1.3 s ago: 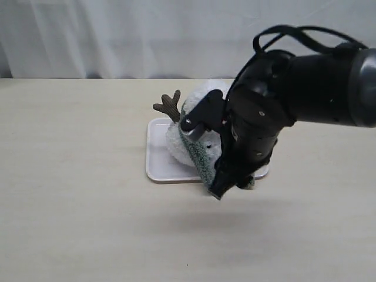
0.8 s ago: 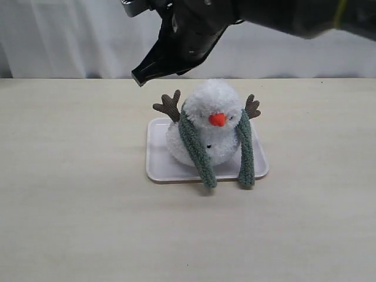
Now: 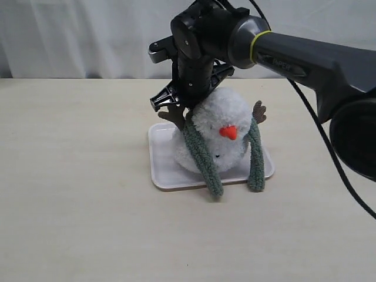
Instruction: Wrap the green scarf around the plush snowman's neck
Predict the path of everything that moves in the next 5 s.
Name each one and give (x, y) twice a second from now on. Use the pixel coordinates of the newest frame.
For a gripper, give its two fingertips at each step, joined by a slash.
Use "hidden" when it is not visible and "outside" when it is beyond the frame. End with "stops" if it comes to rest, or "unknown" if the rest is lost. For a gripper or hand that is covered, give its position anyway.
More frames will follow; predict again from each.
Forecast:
robot's right gripper: (190, 108)/(192, 107) (191, 54)/(193, 53) (272, 11)/(275, 10) outside outside outside outside outside outside outside outside

